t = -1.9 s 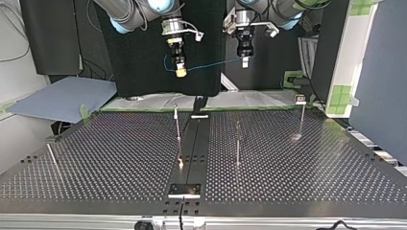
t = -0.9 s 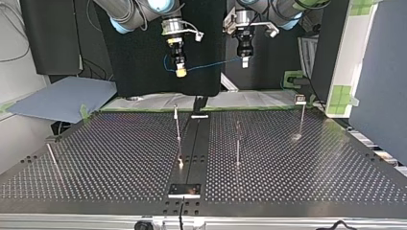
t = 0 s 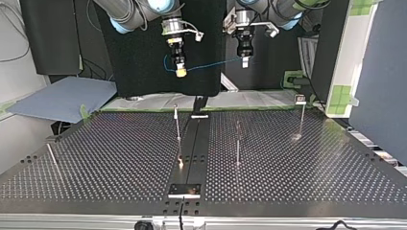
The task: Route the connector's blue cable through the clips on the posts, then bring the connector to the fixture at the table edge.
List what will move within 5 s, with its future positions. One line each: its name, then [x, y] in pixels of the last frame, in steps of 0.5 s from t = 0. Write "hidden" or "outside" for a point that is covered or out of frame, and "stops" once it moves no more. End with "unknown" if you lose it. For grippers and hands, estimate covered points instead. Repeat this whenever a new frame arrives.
thin blue cable: [203, 66] [203, 66] [203, 66] [203, 66] [203, 66] [203, 66] [202, 63] [202, 61] [198, 61] [200, 66] [203, 77]
robot's left gripper: [245, 66] [245, 66] [245, 66] [245, 66] [245, 66] [245, 66] [245, 66] [245, 66] [232, 65] [231, 68] [238, 76]
robot's right gripper: [182, 73] [182, 73] [182, 73] [182, 73] [182, 73] [182, 73] [177, 69] [177, 67] [177, 67] [177, 69] [179, 85]

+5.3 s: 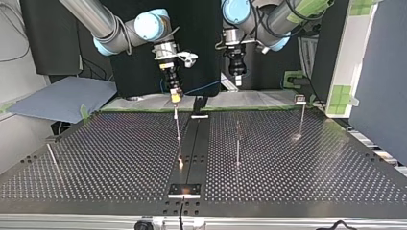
thin blue cable: [203, 86] [207, 99] [213, 107] [212, 113] [211, 115] [211, 117] [211, 119] [210, 122] [209, 126] [206, 130] [203, 131]
robot's left gripper: [238, 84] [248, 94] [261, 108] [260, 116] [257, 122] [257, 123] [258, 128] [257, 133] [259, 140] [260, 142] [261, 143]
robot's right gripper: [177, 97] [177, 111] [177, 117] [171, 120] [171, 122] [171, 123] [172, 125] [168, 127] [168, 129] [161, 134] [159, 134]

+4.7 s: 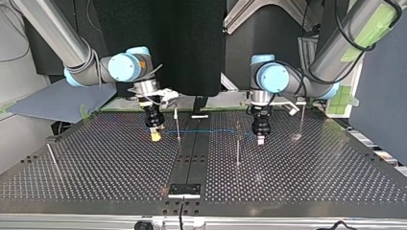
robot's left gripper: [261, 143] [261, 142] [255, 135] [254, 132] [250, 124] [248, 122] [245, 120] [245, 120] [244, 121] [236, 120] [219, 117]

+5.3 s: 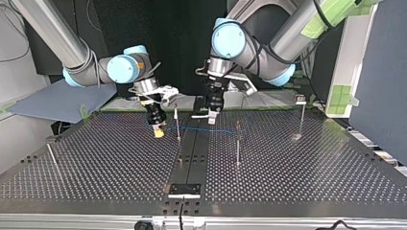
thin blue cable: [197, 129] [197, 129] [197, 129] [197, 129] [197, 129] [197, 129] [197, 125] [196, 119] [196, 112] [197, 107] [197, 103]
robot's left gripper: [212, 120] [217, 125] [218, 131] [217, 139] [216, 140] [217, 140] [215, 135] [212, 129] [208, 119] [206, 112] [202, 107]
robot's right gripper: [161, 131] [161, 131] [161, 131] [161, 131] [161, 130] [161, 130] [161, 126] [160, 121] [160, 116] [159, 110] [159, 105]

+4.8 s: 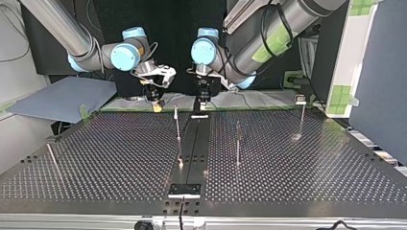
robot's left gripper: [203, 108] [202, 102] [201, 104] [196, 104] [194, 105] [195, 105] [197, 107] stops
robot's right gripper: [159, 106] [155, 105] [149, 105] [146, 104] [145, 106] stops

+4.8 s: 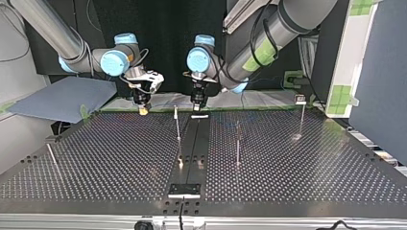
thin blue cable: [193, 107] [190, 106] [190, 105] [190, 106] [190, 109] [191, 112] [191, 114] stops
robot's left gripper: [197, 109] [193, 108] [192, 108] [190, 106] [190, 111] [194, 114] [195, 120] [196, 120] [197, 123] [195, 120] [192, 120]
robot's right gripper: [146, 109] [145, 109] [144, 109] [144, 109] [144, 110] [144, 111] [143, 112] [142, 116] stops

